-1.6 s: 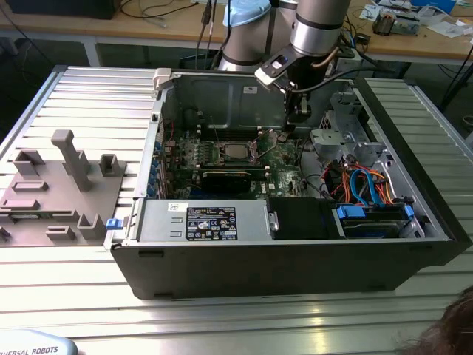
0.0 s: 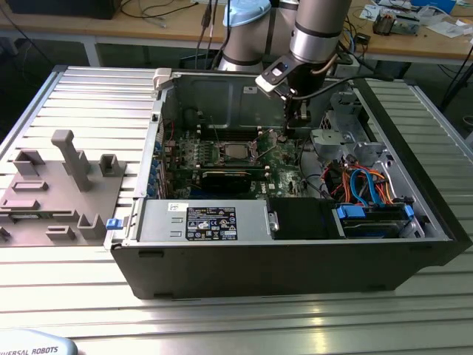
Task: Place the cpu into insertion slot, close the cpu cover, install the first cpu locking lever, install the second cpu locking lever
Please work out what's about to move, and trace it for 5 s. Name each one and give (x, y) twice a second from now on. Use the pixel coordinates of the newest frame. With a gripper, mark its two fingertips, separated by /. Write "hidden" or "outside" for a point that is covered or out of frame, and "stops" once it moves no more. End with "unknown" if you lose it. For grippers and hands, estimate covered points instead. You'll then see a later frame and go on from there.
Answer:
metal CPU socket cover: (265, 143) (265, 143) (265, 143) (264, 143) (262, 142) (261, 142) (259, 141) (258, 141) stops
gripper: (288, 135)/(288, 135) (287, 137)/(287, 137) (284, 139)/(284, 139) (281, 140)/(281, 140) (279, 140)/(279, 140) (276, 140)/(276, 140) (274, 140)/(274, 140) (271, 140)/(271, 140) (270, 140)/(269, 140) (267, 141)/(267, 140) (265, 141)/(265, 140)

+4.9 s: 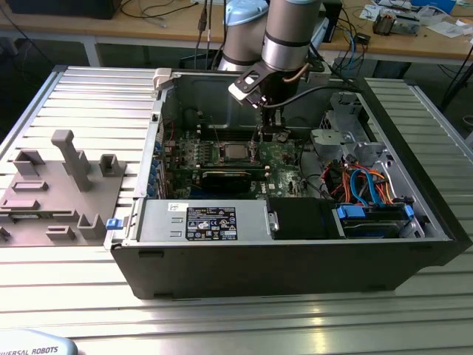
metal CPU socket cover: (255, 141) (254, 141) (253, 141) (253, 141) (253, 141) (253, 141) (252, 141) (251, 141) (250, 141) (238, 149) (237, 152)
gripper: (266, 141)/(266, 140) (265, 141)/(265, 141) (264, 141)/(264, 141) (263, 141)/(263, 141) (263, 141)/(263, 141) (263, 141)/(262, 141) (262, 142)/(262, 142) (262, 142)/(262, 142) (260, 143)/(260, 142) (258, 143)/(257, 143) (251, 145)/(251, 145)

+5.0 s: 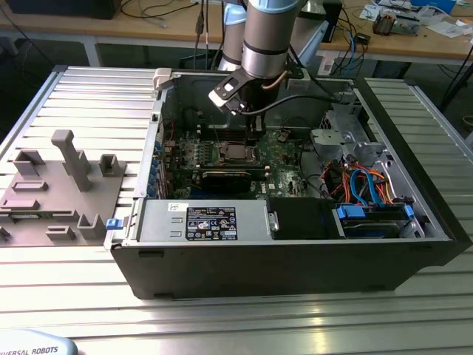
gripper: (251, 145)/(251, 145) (244, 147)/(244, 147) (241, 148)/(241, 148) (237, 149)/(237, 149) (231, 150)/(231, 150) (230, 153)/(230, 153) (229, 153)/(229, 153) (234, 153)/(234, 153) (239, 153)/(239, 152) (241, 149)/(241, 149) (239, 149)/(239, 148)

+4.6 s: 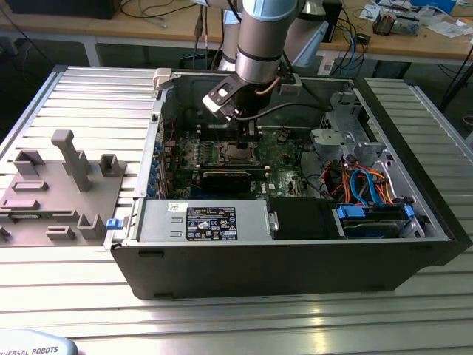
gripper: (241, 149)/(241, 148) (238, 149)/(238, 149) (231, 150)/(231, 150) (228, 151)/(228, 151) (227, 152)/(227, 152) (228, 152)/(228, 152) (233, 151)/(233, 151) (237, 150)/(237, 150) (237, 148)/(237, 148) stops

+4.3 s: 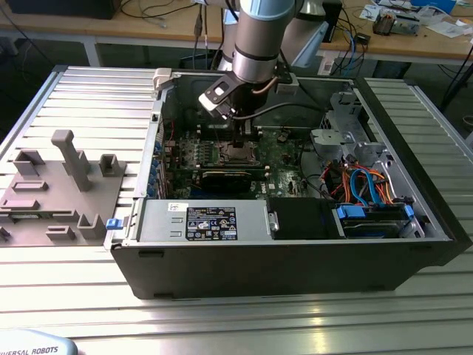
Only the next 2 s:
gripper: (238, 147)/(238, 147) (238, 146)/(238, 145) (238, 141)/(238, 141) (239, 135)/(239, 135) (239, 135)/(239, 134)

